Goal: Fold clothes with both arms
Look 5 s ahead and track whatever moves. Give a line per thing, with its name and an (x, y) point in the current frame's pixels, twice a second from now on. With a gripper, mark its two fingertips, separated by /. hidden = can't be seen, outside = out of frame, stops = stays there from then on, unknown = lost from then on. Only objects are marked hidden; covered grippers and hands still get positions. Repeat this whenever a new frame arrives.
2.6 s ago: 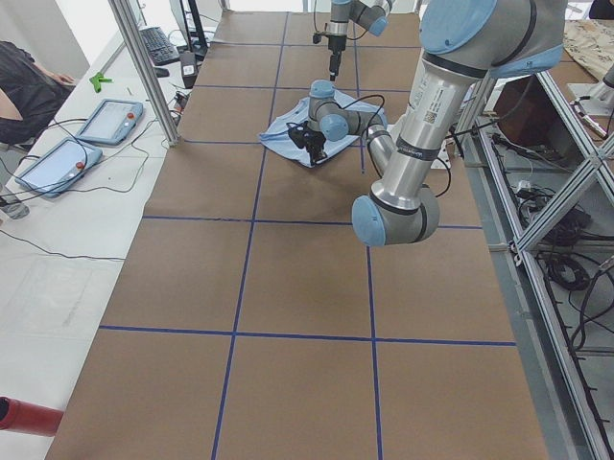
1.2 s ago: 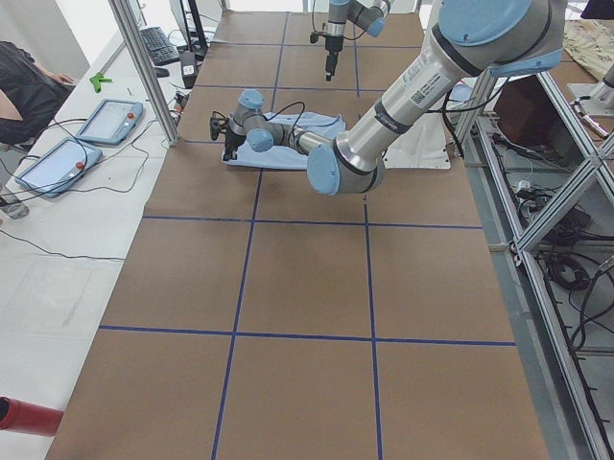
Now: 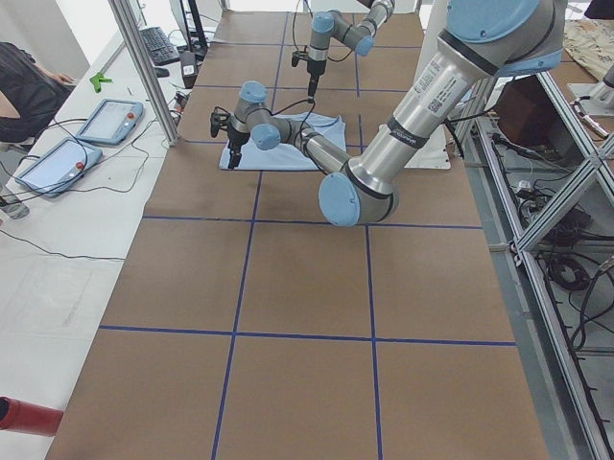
robot's left gripper: (231, 168)/(231, 150) (241, 163)/(241, 144) (244, 166)/(244, 147) stops
robot's right gripper: (311, 104)/(314, 94) (319, 118)/(315, 107) (332, 123)/(323, 112) (336, 125)/(324, 115) (336, 126)/(328, 119) stops

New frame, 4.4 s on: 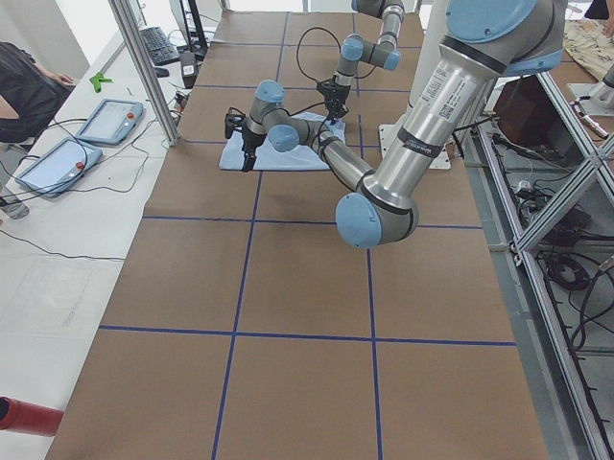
robot's right gripper: (333, 124)/(330, 121) (334, 124)/(331, 121) (334, 124)/(333, 123) (333, 123)/(333, 122) (332, 114)/(332, 114) (333, 109)/(333, 109) (333, 110)/(330, 107) (330, 120)/(321, 110) (325, 122)/(319, 114) (325, 123)/(321, 119) (327, 125)/(324, 121)

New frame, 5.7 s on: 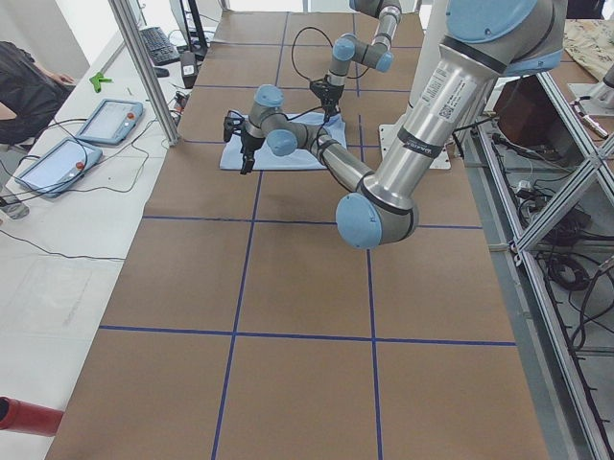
robot's left gripper: (243, 173)/(243, 154) (243, 173)/(243, 154) (243, 173)/(243, 155) (242, 175)/(243, 156) (244, 172)/(244, 152) (279, 162)/(274, 142) (338, 152)/(328, 135) (357, 158)/(346, 143) (360, 160)/(349, 146) stops
robot's right gripper: (327, 122)/(327, 122) (323, 116)/(323, 116) (329, 105)/(329, 105) (326, 102)/(323, 97) (313, 100)/(308, 89) stops

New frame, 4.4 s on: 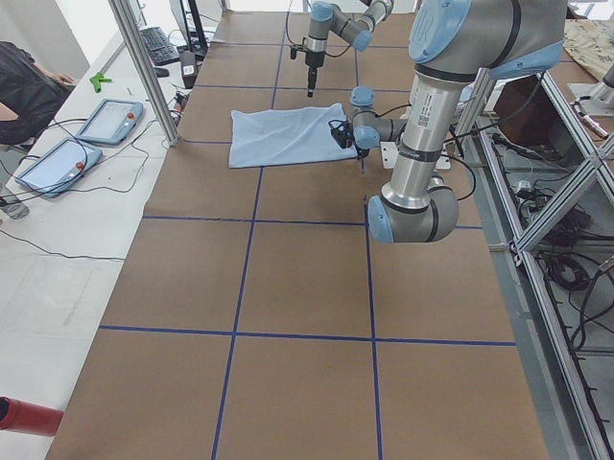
robot's left gripper: (359, 159)/(350, 147) (358, 158)/(350, 148) (355, 153)/(353, 151) (353, 151)/(353, 151) (350, 153)/(350, 152) stops
robot's right gripper: (311, 98)/(311, 89) (311, 98)/(311, 89) (310, 97)/(311, 89) (311, 99)/(313, 90) (325, 111)/(329, 102) (337, 120)/(343, 110) (339, 119)/(346, 110) (340, 119)/(346, 108) (341, 119)/(347, 108) (341, 118)/(345, 111) (341, 116)/(342, 116)

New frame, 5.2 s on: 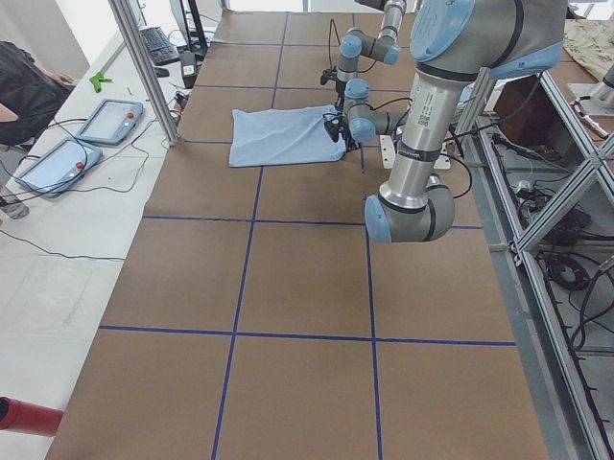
light blue shirt: (290, 136) (297, 136) (305, 135) (307, 136) (304, 138) (301, 139) (298, 140) (293, 139) (287, 137) stops
robot's left gripper: (348, 151)/(348, 151) (349, 150)/(348, 149) (359, 148)/(359, 147) (380, 140)/(380, 139) (361, 136)/(361, 136) (320, 142)/(320, 141) (306, 143)/(306, 142) (278, 151)/(277, 151) (256, 160)/(251, 147) (255, 165)/(249, 147) (259, 173)/(254, 153)
robot's right gripper: (341, 116)/(341, 116) (340, 116)/(341, 116) (351, 111)/(351, 111) (365, 105)/(365, 105) (347, 108)/(347, 107) (318, 106)/(318, 106) (308, 107)/(308, 107) (281, 114)/(282, 114) (255, 106)/(262, 101) (251, 101)/(261, 92) (267, 109)/(275, 99)

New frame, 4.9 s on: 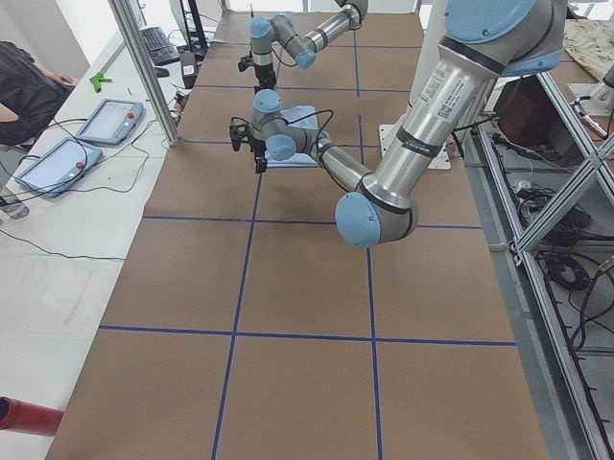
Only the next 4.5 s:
robot's left gripper: (258, 172)/(254, 153) (261, 169)/(257, 149) (262, 166)/(258, 145) (262, 166)/(258, 145) (260, 172)/(257, 151) (240, 206)/(242, 184) (221, 267)/(234, 243) (222, 309)/(243, 283) (237, 333)/(256, 306) (248, 325)/(263, 295)
robot's right gripper: (264, 107)/(272, 97) (274, 118)/(280, 106) (267, 119)/(271, 106) (257, 111)/(261, 98) (247, 94)/(250, 81) (252, 61)/(253, 49) (281, 27)/(279, 20) (304, 18)/(301, 12) (304, 14)/(302, 8) (308, 12)/(307, 6)

